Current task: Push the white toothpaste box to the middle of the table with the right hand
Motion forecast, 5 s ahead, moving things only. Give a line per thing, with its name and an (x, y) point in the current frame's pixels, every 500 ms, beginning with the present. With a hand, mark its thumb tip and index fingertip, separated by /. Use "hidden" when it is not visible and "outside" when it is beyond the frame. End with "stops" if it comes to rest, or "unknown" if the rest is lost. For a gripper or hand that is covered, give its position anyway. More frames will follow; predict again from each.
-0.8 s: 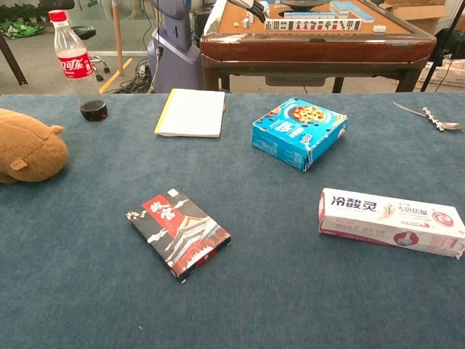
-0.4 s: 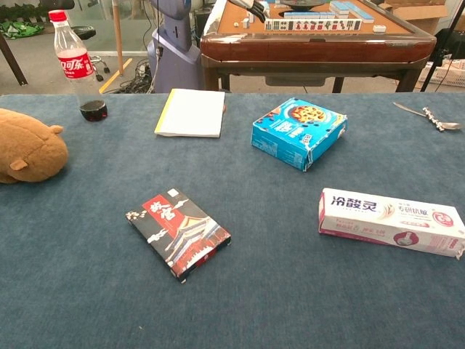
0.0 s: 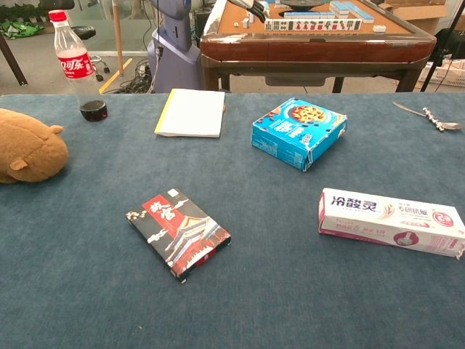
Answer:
white toothpaste box: (392, 222) (392, 222) (392, 222) (389, 222) (366, 219) (334, 212) (303, 203) (278, 194) (264, 187) (259, 185) (259, 185)
five-fingered robot hand: outside (464, 214)/(456, 126) (464, 231)/(434, 143) (464, 241)/(407, 157) (439, 241)/(379, 160) (402, 233)/(345, 156) (361, 229)/(308, 155) (327, 223)/(278, 151) (309, 218)/(263, 148) (321, 217)/(273, 145) (460, 200)/(407, 111)

